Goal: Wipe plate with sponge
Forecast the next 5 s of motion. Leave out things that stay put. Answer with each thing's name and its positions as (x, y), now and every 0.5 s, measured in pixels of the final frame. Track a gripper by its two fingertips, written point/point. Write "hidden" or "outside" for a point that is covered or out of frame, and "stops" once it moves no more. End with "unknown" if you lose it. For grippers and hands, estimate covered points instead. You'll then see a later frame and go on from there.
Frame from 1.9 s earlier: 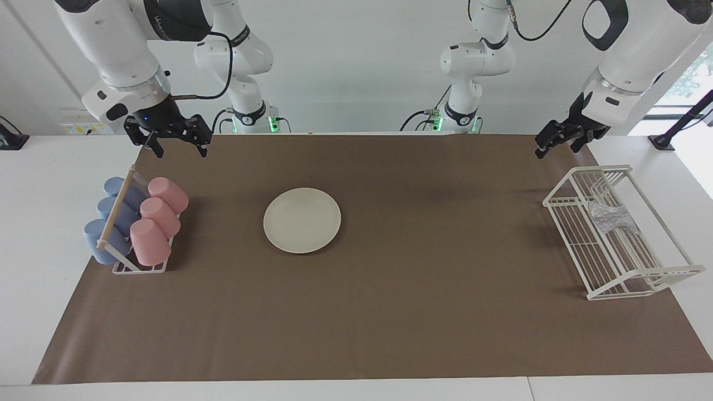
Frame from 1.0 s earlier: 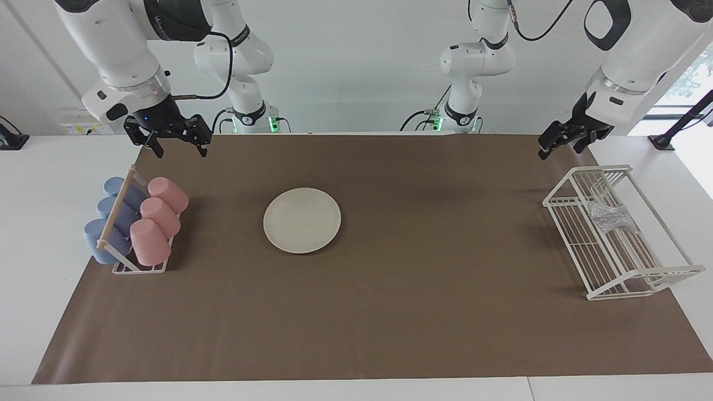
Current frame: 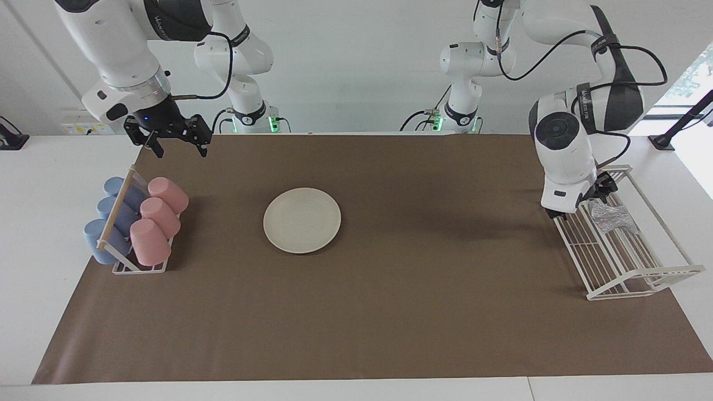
silver mesh sponge: (612, 217) (612, 217) (612, 217) (614, 217) (619, 218) (611, 213) (557, 186) (497, 166) (454, 153) (427, 145) (417, 143)
robot's left gripper: (563, 212)/(599, 196) (571, 220)/(607, 205) (581, 219)/(617, 203) (590, 220)/(613, 211) (603, 217)/(604, 216) (602, 207)/(603, 206) (564, 180)/(564, 180) (515, 152)/(515, 153) (470, 144)/(470, 145) (436, 134)/(436, 135) (435, 134)/(435, 135)
robot's right gripper: (163, 155)/(203, 155) (175, 153)/(214, 156) (195, 146)/(228, 158) (252, 131)/(270, 154) (293, 125)/(303, 152) (328, 134)/(334, 164) (354, 132)/(361, 162) (361, 127)/(369, 157) (385, 124)/(392, 152) (403, 123)/(408, 148) (406, 127)/(409, 152)

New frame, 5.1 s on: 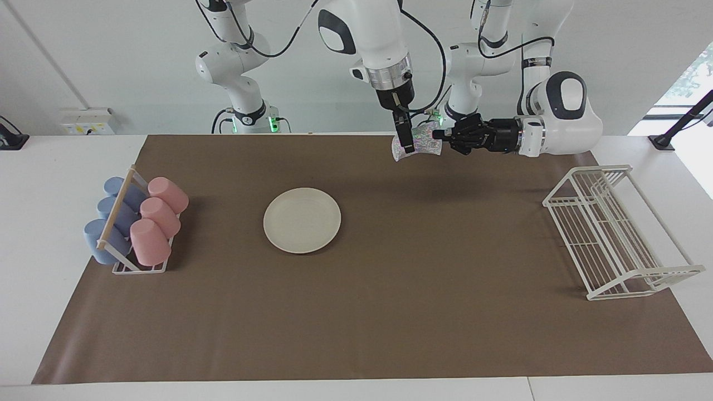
silver mesh sponge: (417, 143) (417, 142) (416, 141) (393, 160) (351, 199) (326, 213) (303, 222) (305, 221) (313, 219) (299, 224) (296, 226)
robot's left gripper: (435, 135)/(435, 135) (436, 135)/(435, 135) (434, 133)/(434, 134) (439, 125)/(435, 142) (446, 134)/(446, 154) (473, 160)/(486, 174) (491, 165)/(511, 176) (494, 167)/(516, 176) (495, 170)/(518, 177) stops
robot's right gripper: (407, 128)/(411, 153) (408, 133)/(411, 148) (410, 140)/(411, 143) (399, 149)/(400, 151) (347, 204)/(348, 206) (315, 216)/(316, 218) (294, 224)/(295, 226) (291, 225)/(292, 227) (315, 217)/(316, 219) (281, 230)/(282, 231) (302, 223)/(303, 224)

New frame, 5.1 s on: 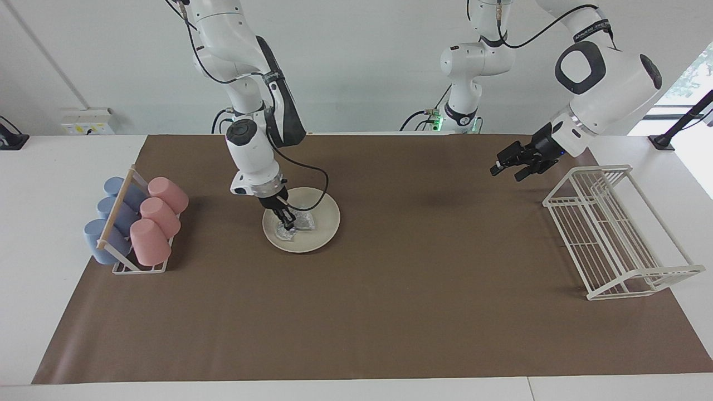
silver mesh sponge: (295, 226) (322, 217) (361, 189) (387, 153) (396, 149) (397, 149) (397, 150) (397, 151) (409, 157) (449, 171) (495, 186)
robot's left gripper: (491, 173)/(514, 179) (487, 174)/(510, 178) (483, 172)/(504, 177) (460, 151)/(469, 163) (438, 134)/(440, 152) (415, 131)/(419, 150) (407, 141)/(410, 150) (405, 145)/(405, 146) (418, 152)/(419, 153) (459, 167)/(460, 167) (492, 178)/(494, 178)
robot's right gripper: (308, 220)/(310, 222) (318, 217)/(319, 219) (354, 192)/(354, 194) (380, 155)/(381, 157) (390, 151)/(390, 153) (390, 150)/(391, 153) (390, 151)/(391, 153) (389, 151)/(391, 155) (351, 153)/(371, 171) (271, 137)/(302, 150) (205, 148)/(242, 151)

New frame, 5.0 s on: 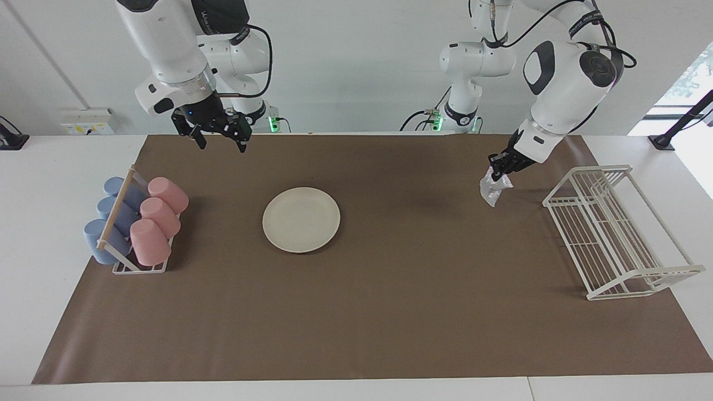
silver mesh sponge: (495, 186) (544, 174) (566, 184) (589, 194) (603, 202) stops
robot's left gripper: (491, 178)/(493, 178) (537, 165)/(539, 164) (591, 170)/(593, 169) (595, 194)/(597, 193) (593, 203)/(595, 202) (592, 206)/(595, 204) (578, 214)/(607, 197) (570, 213)/(604, 194) (559, 198)/(593, 180) (547, 150)/(581, 141) (534, 146)/(567, 143)
robot's right gripper: (205, 147)/(242, 151) (194, 162)/(233, 159) (186, 173)/(226, 169) (181, 173)/(221, 169) (160, 173)/(200, 171) (150, 168)/(191, 167) stops

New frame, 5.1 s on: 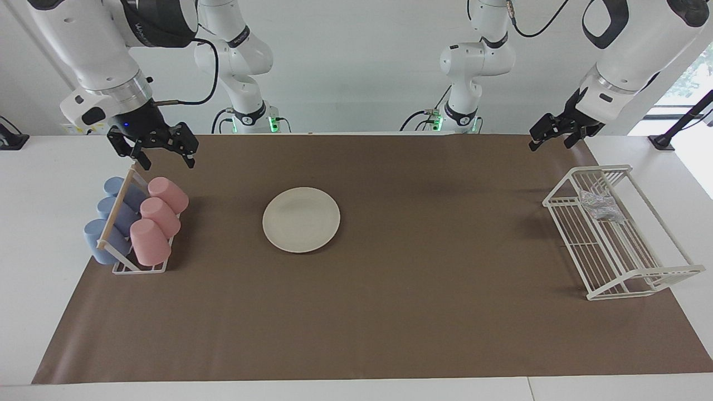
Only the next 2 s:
robot's left gripper: (534, 147)/(566, 144) (539, 148)/(573, 145) (542, 148)/(577, 144) (545, 147)/(580, 143) (548, 150)/(583, 145)

